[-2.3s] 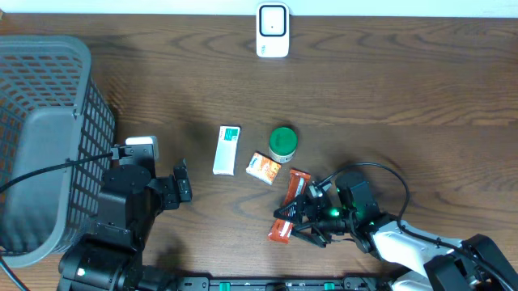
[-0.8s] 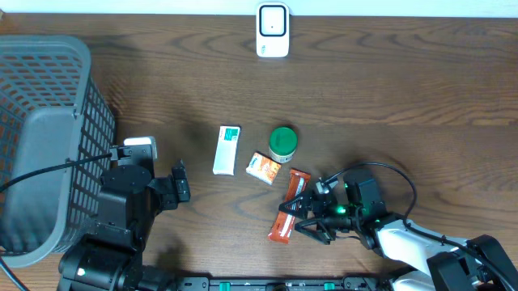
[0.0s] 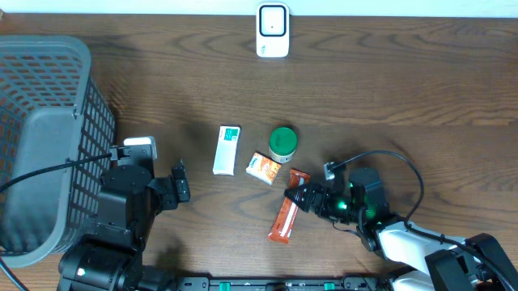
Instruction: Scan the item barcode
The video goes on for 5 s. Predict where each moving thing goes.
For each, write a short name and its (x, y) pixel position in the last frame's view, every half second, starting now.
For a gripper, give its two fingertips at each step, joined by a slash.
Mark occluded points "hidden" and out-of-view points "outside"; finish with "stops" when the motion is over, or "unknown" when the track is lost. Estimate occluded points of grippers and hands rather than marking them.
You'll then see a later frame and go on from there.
red snack bar: (289, 206) (289, 206) (289, 206) (289, 206) (289, 206) (290, 203) (290, 200) (296, 203) (303, 209) stops
robot's right gripper: (290, 195)/(307, 204) (292, 188)/(313, 195) (294, 186)/(312, 198) (289, 206)/(305, 224) (288, 215)/(300, 224) (291, 218)/(297, 222) (296, 213)/(296, 213) (309, 217)/(309, 217) (306, 188)/(306, 188) (299, 211)/(328, 202) (300, 219)/(322, 212)

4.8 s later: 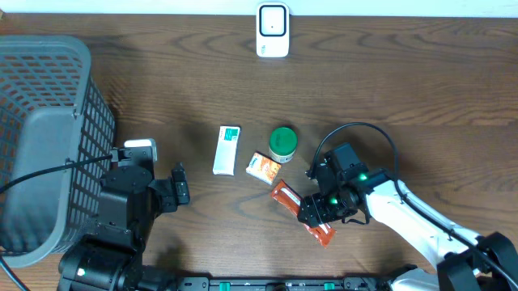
red snack bar: (303, 213) (300, 214) (297, 215) (295, 217) (298, 216) (292, 204) (291, 202) (291, 203) (277, 199) (307, 217) (300, 223)
small orange packet: (263, 168) (263, 168) (263, 168) (263, 168) (263, 168) (263, 168) (263, 168) (263, 168) (250, 168) stops
robot's right gripper: (300, 218)/(324, 211) (300, 220)/(320, 214) (297, 224)/(318, 220) (292, 225)/(300, 224) (302, 222)/(304, 222) (288, 209)/(301, 201) (293, 216)/(322, 216) (282, 217)/(307, 219) (278, 213)/(278, 213) (307, 230)/(307, 230) (298, 232)/(298, 232)

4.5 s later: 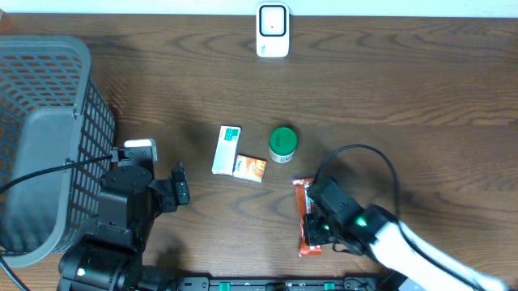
red snack bar: (307, 217) (300, 223) (293, 228) (303, 179) (307, 114) (309, 50) (307, 12) (300, 16) (297, 26) (299, 29) (317, 26)
robot's right gripper: (307, 230)/(307, 230) (298, 232)/(298, 232) (294, 243)/(294, 243) (300, 203)/(300, 203) (314, 135)/(314, 135) (327, 58)/(327, 58) (328, 12)/(328, 12) (313, 20)/(313, 20) (308, 26)/(308, 26) (308, 30)/(308, 30) (357, 25)/(357, 25)

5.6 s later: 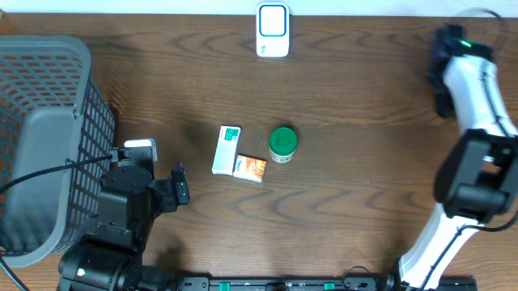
white jar with green lid: (282, 145) (282, 145) (282, 145) (282, 145) (282, 145) (282, 145) (286, 148) (288, 153) (282, 143) (279, 119) hidden
robot's right gripper: (482, 114)/(482, 114) (498, 159)/outside (422, 89)/(463, 111) (269, 114)/(308, 112) (263, 136)/(300, 133) (270, 151)/(302, 150) (272, 151)/(295, 150) (280, 160)/(304, 158) (265, 156)/(289, 158) (261, 136)/(283, 138) (259, 51)/(280, 51)

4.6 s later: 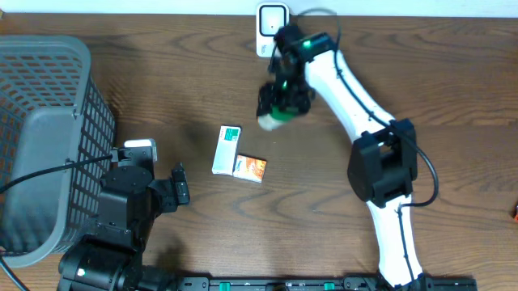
white jar with green lid: (278, 112) hidden hidden hidden hidden (514, 126) (499, 183) hidden hidden (499, 184) (499, 184)
robot's right gripper: (260, 111)/(281, 113) (257, 27)/(279, 26) (259, 8)/(281, 6) (268, 31)/(291, 29) (410, 56)/(442, 64) (515, 117)/outside (497, 170)/(516, 196) outside (345, 80)/(384, 100) (247, 150)/(284, 160) (238, 162)/(275, 171)

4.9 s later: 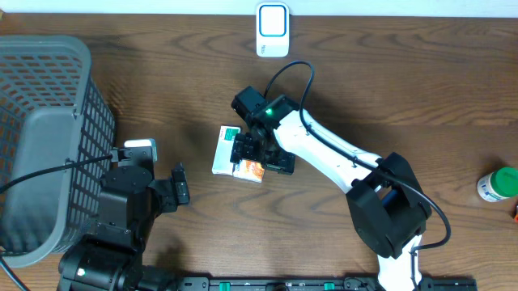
small orange packet: (250, 168) (251, 169) (252, 170) (286, 173) (308, 164) (309, 163) (310, 164) (312, 167) (312, 167) (313, 167) (318, 167)
robot's right gripper: (238, 162)/(275, 171) (237, 157)/(273, 166) (240, 165)/(267, 170) (272, 186)/(303, 170) (292, 165)/(322, 144) (285, 140)/(285, 140) (290, 147)/(290, 147) (305, 178)/(305, 178) (289, 164)/(289, 164) (282, 167)/(282, 167) (295, 168)/(295, 168)

